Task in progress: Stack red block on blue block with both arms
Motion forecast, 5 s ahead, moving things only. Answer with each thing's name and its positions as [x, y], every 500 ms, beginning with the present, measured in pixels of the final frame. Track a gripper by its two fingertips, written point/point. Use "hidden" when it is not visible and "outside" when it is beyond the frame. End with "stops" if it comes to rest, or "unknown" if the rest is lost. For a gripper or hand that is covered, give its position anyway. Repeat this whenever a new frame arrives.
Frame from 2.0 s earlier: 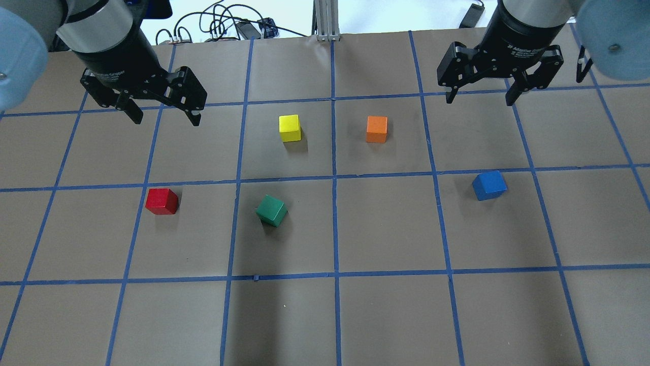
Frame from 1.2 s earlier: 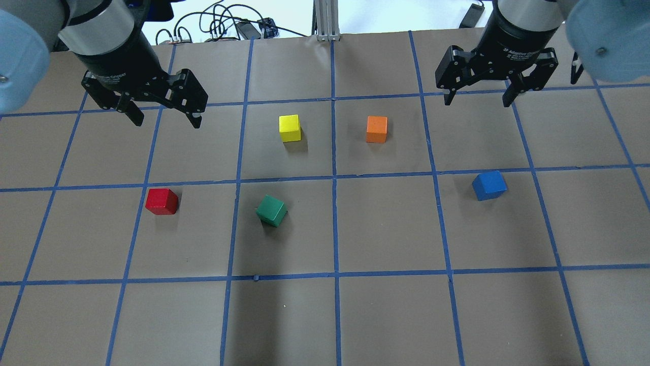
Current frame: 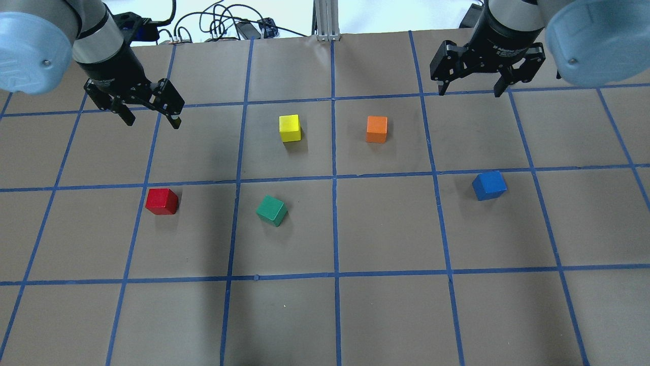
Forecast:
red block: [161, 201] [161, 201] [161, 201] [161, 201] [160, 201] [177, 182] [255, 164] [310, 182] [333, 191] stops
robot's left gripper: [134, 123]/[176, 126] [128, 150]/[165, 151] [143, 180]/[177, 183] [143, 193]/[176, 196] [147, 198]/[170, 201] [163, 178]/[183, 180] [245, 162]/[267, 163] [311, 177]/[333, 175] [322, 192]/[343, 191] [313, 180]/[349, 180] [271, 144]/[311, 147]
robot's right gripper: [442, 90]/[493, 93] [441, 85]/[491, 87] [441, 85]/[491, 87] [440, 84]/[490, 87] [440, 96]/[489, 97] [443, 103]/[494, 105] [444, 108]/[495, 111] [449, 118]/[503, 121] [452, 120]/[505, 124] [458, 118]/[511, 122] [456, 124]/[508, 129]

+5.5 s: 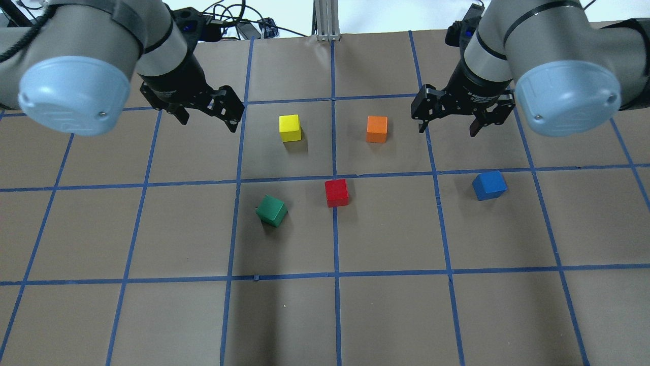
red block: [336, 193] [336, 193] [336, 193] [336, 193] [336, 193] [336, 193] [336, 193] [338, 193] [341, 190] [363, 169] [403, 157]
robot's left gripper: [189, 121]/[234, 127] [160, 102]/[209, 107] [158, 96]/[207, 100] [158, 98]/[208, 103] stops
robot's right gripper: [422, 128]/[469, 132] [383, 143]/[427, 146] [346, 155]/[386, 157] [332, 169]/[369, 170] [325, 179]/[362, 180] [326, 193]/[362, 193] [325, 193]/[361, 193] [323, 191]/[357, 191] [330, 191]/[351, 190] [351, 164]/[374, 165] [419, 138]/[444, 140]

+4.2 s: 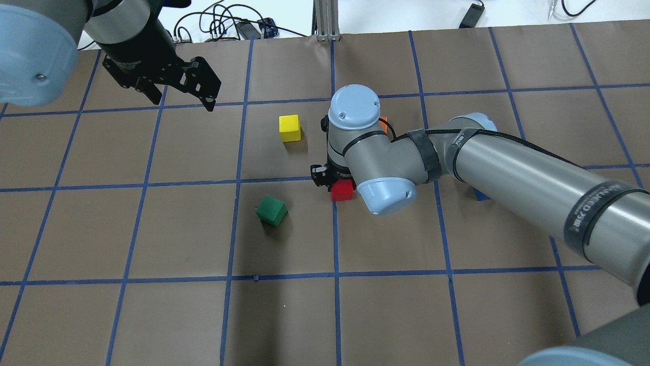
red block: [342, 187] [376, 158] [420, 158] [465, 161] [500, 165] [498, 171] [498, 174] stops
robot's right gripper: [332, 186]/[353, 185] [378, 148]/[402, 150] [443, 137]/[468, 139] [488, 151]/[512, 150] [487, 167]/[510, 164] [485, 172]/[507, 168] [487, 175]/[510, 171] [489, 175]/[511, 172] [488, 175]/[510, 172] [484, 174]/[516, 170] [489, 157]/[530, 154]

